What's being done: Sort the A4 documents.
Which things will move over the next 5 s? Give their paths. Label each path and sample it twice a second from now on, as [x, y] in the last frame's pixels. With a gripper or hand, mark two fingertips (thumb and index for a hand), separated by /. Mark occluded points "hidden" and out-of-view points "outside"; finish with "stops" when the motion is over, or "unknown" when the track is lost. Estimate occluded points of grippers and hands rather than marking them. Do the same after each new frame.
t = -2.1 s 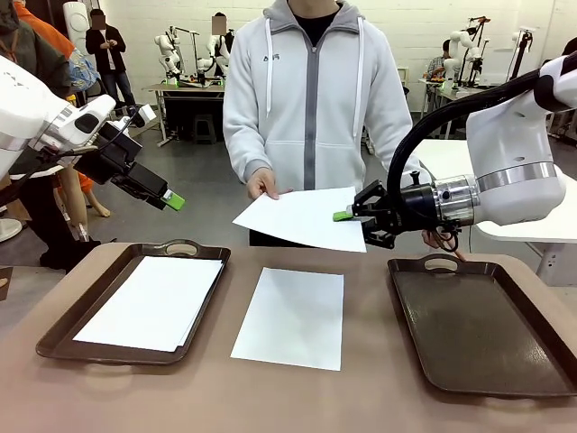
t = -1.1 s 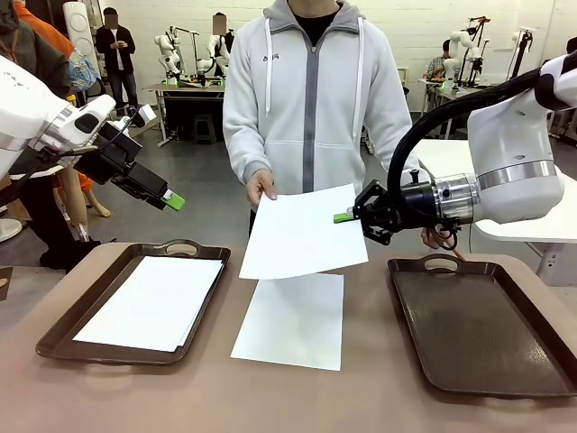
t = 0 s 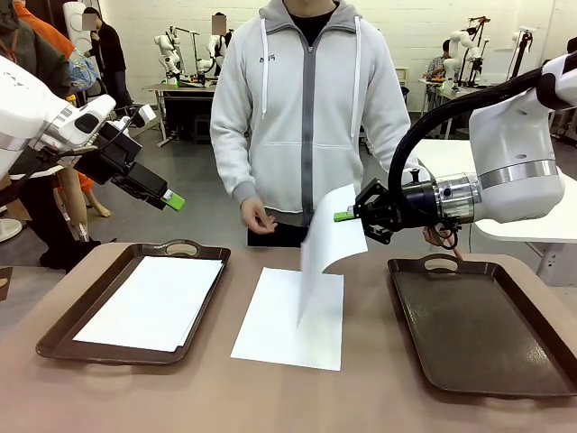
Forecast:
white A4 sheet: [325, 242] [324, 242] [323, 242] [333, 243] [383, 251] [424, 262] [434, 283] [443, 296] [457, 305] [469, 315] [467, 314]
hand on the left: [269, 225]/[276, 226] [254, 237]/[254, 242] [243, 247]/[237, 255] stops
robot's right gripper: [336, 219]/[336, 219] [336, 219]/[336, 219] [336, 219]/[336, 219] [340, 218]/[340, 218] [394, 220]/[394, 219] [434, 228]/[434, 228] [441, 256]/[441, 255] [455, 272]/[455, 271] [478, 286]/[478, 285] [492, 296]/[492, 296] [492, 286]/[492, 285]

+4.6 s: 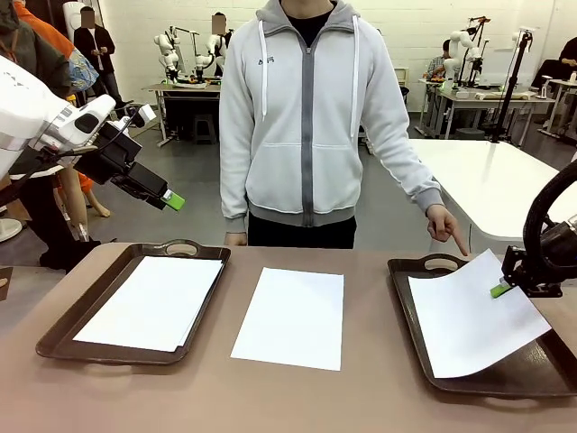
hand on the right: [444, 234]/[467, 255] [443, 233]/[466, 254] [444, 232]/[466, 253] [434, 228]/[448, 239] [386, 237]/[393, 243] [358, 246]/[363, 252] [356, 246]/[361, 253] stops
robot's right gripper: [494, 296]/[494, 295] [489, 285]/[488, 285] [483, 290]/[483, 290] [488, 299]/[478, 292] [507, 302]/[480, 286] [531, 305]/[493, 283] stops

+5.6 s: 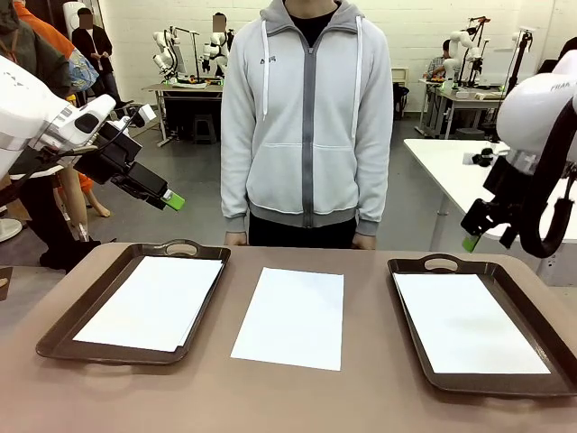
white A4 sheet: [295, 318] [295, 318] [295, 318] [295, 318] [295, 318] [295, 318] [295, 318] [295, 318] [295, 318] [301, 313] [303, 305]
hand on the left: [244, 247]/[238, 255] [244, 247]/[238, 255] [244, 247]/[238, 255] [243, 247]/[237, 255] [243, 247]/[237, 255] [244, 247]/[237, 255] [245, 242]/[241, 250] [252, 230]/[253, 236] [266, 266]/[254, 272] [278, 269]/[265, 277] [289, 266]/[276, 275]
hand on the right: [354, 248]/[360, 256] [354, 248]/[360, 256] [354, 249]/[360, 256] [354, 249]/[360, 256] [354, 249]/[360, 256] [354, 249]/[360, 256] [352, 244]/[358, 252] [344, 231]/[351, 239] [339, 253]/[349, 271] [336, 258]/[348, 277] [334, 253]/[346, 266]
robot's right gripper: [502, 243]/[468, 246] [485, 224]/[470, 231] [484, 223]/[487, 224] [451, 206]/[457, 203] [422, 207]/[424, 205] stops

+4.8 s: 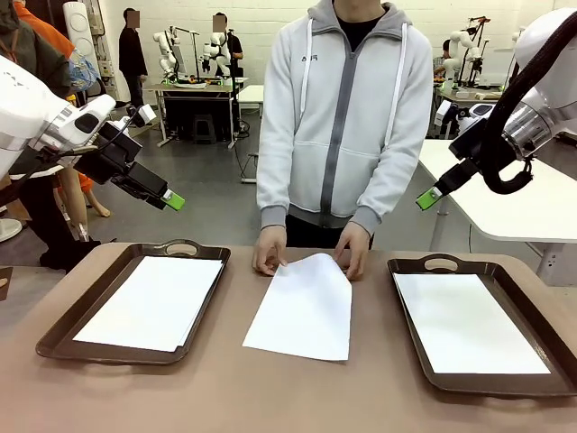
white A4 sheet: [306, 309] [307, 277] [300, 263] [293, 248] [298, 240] [302, 235] [291, 229] [289, 224] [292, 221] [291, 218] [289, 217]
hand on the left: [286, 265]/[273, 275] [286, 256]/[279, 268] [276, 246]/[270, 257] [266, 236]/[261, 245] [266, 229]/[260, 239] [269, 225]/[263, 234] [260, 225]/[261, 235] [257, 221]/[261, 229] [259, 215]/[263, 222] [258, 213]/[261, 221] [254, 213]/[258, 220]
hand on the right: [334, 259]/[348, 277] [338, 221]/[342, 231] [330, 215]/[336, 224] [322, 209]/[330, 217] [326, 207]/[334, 213] [337, 207]/[341, 213] [388, 215]/[407, 226] [422, 221]/[450, 237] [425, 224]/[452, 241] [423, 224]/[450, 241] [419, 223]/[445, 239]

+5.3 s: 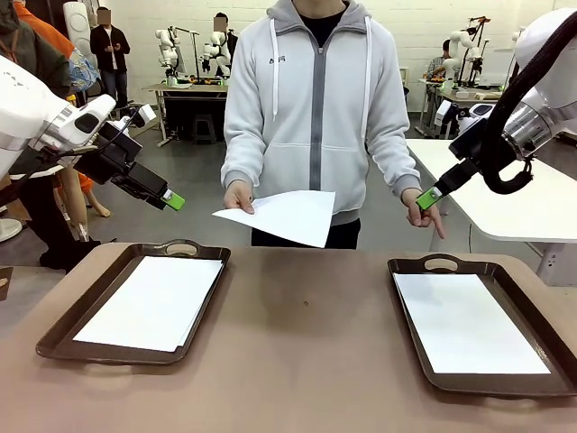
hand on the right: [417, 222]/[443, 238] [418, 222]/[444, 239] [419, 226]/[444, 243] [408, 230]/[438, 255] stops
robot's right gripper: [421, 206]/[421, 205] [421, 206]/[421, 205] [421, 206]/[421, 205] [421, 206]/[421, 205] [420, 206]/[420, 204] [386, 212]/[383, 198] [363, 208]/[362, 183] [345, 217]/[345, 188] [329, 215]/[329, 183] [324, 213]/[328, 179] [318, 208]/[322, 182]

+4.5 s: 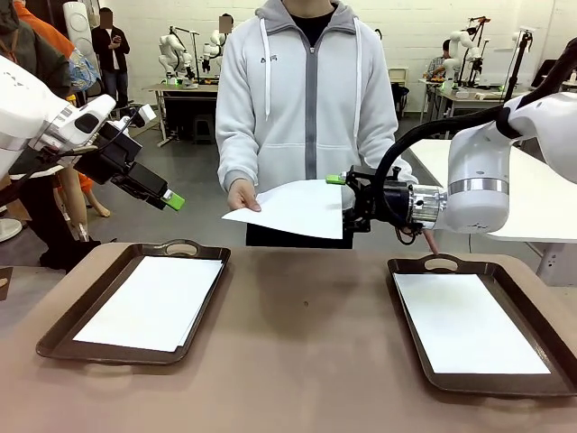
white A4 sheet: [295, 208] [294, 209] [293, 211] [291, 213] [289, 214] [295, 218] [314, 221] [308, 221] [309, 221] [312, 224] [330, 238]
hand on the left: [260, 210]/[262, 217] [260, 211]/[262, 218] [260, 212]/[262, 218] [260, 210]/[260, 218] [259, 208]/[255, 219] [259, 213]/[259, 224] [271, 223]/[275, 226] [242, 242]/[237, 249] [247, 248]/[241, 256] stops
robot's right gripper: [324, 213]/[328, 179] [318, 208]/[322, 182] [317, 203]/[318, 193] [317, 199]/[317, 198] [317, 201]/[317, 200] [320, 199]/[320, 198] [321, 199]/[321, 199] [321, 199]/[321, 199] [321, 199]/[321, 199] [322, 201]/[322, 200] [361, 218]/[361, 218]

